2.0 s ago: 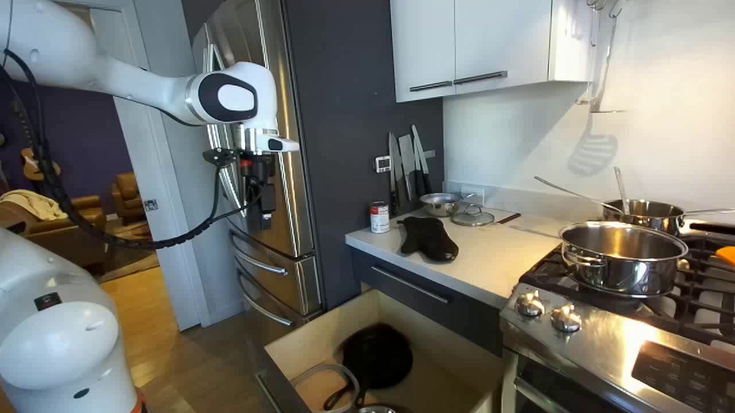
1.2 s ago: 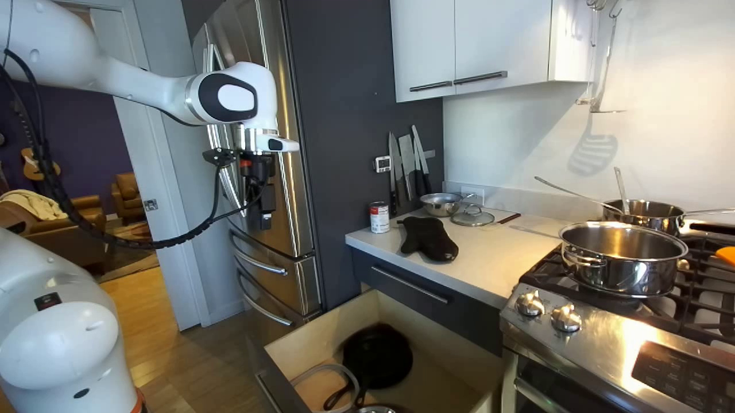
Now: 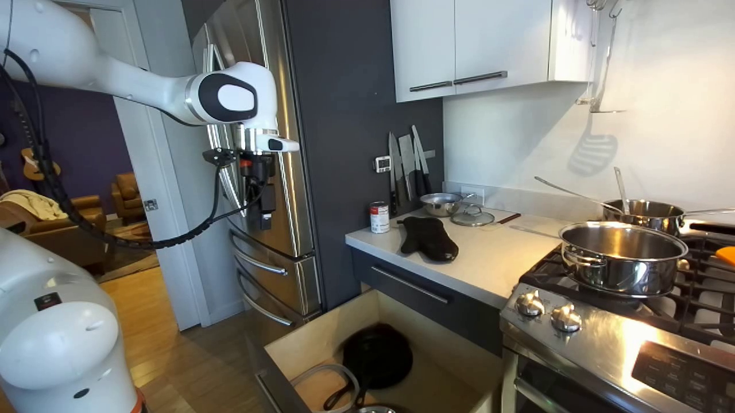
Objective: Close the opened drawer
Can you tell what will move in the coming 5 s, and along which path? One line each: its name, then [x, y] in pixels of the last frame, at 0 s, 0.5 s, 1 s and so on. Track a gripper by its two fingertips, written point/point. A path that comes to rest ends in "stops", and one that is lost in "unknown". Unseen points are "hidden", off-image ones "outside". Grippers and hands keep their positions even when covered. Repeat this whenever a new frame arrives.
gripper: [267, 229]/[256, 221] [277, 246]/[265, 237] [275, 288]/[266, 275] [254, 317]/[246, 303] [247, 324]/[239, 311] [257, 330]/[246, 317] [258, 351]/[248, 339] [246, 354]/[243, 351] [251, 355]/[251, 355] [260, 353]/[259, 353] [285, 343]/[285, 343]

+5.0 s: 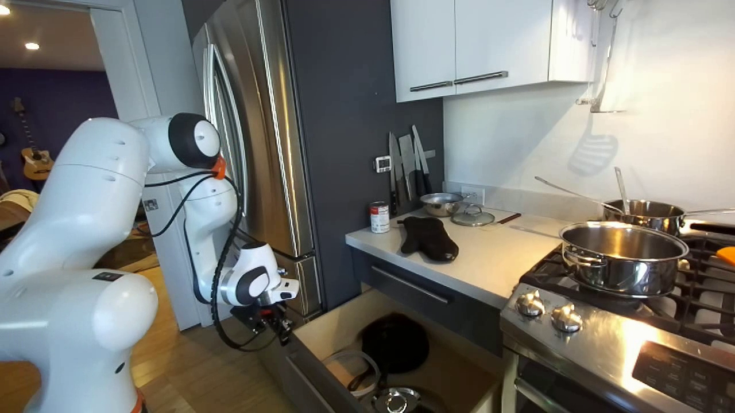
dark gray drawer with wooden interior: [384, 364] [392, 363] [399, 361] [402, 360] [402, 360] [405, 360] [411, 359] [418, 356] [423, 351] stops
gripper: [285, 343]/[285, 343] [310, 337]/[310, 337] [322, 332]/[322, 332] [322, 331]/[322, 331] [322, 321]/[322, 321] [331, 317]/[330, 317] [342, 310]/[342, 310] [354, 299]/[354, 299] [362, 287]/[362, 287] [365, 277]/[365, 277] [369, 271]/[369, 271]

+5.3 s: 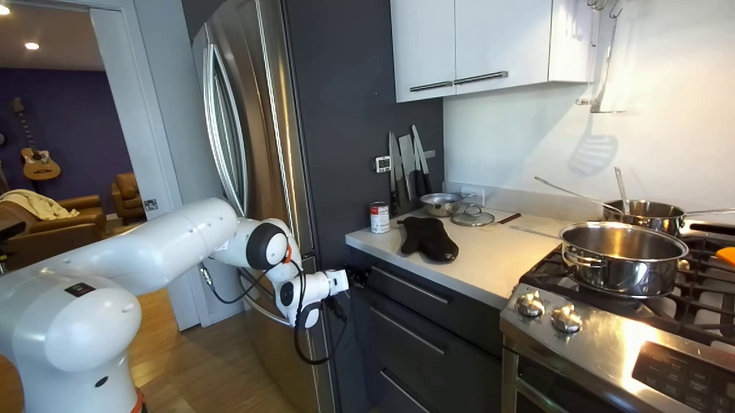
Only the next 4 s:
gripper: [369, 271]/[369, 271] [370, 269]/[370, 269] [370, 269]/[370, 269] [368, 270]/[368, 270] [359, 280]/[359, 280] [353, 298]/[349, 294] [353, 308]/[338, 299] [350, 308]/[324, 303] [347, 289]/[317, 288]

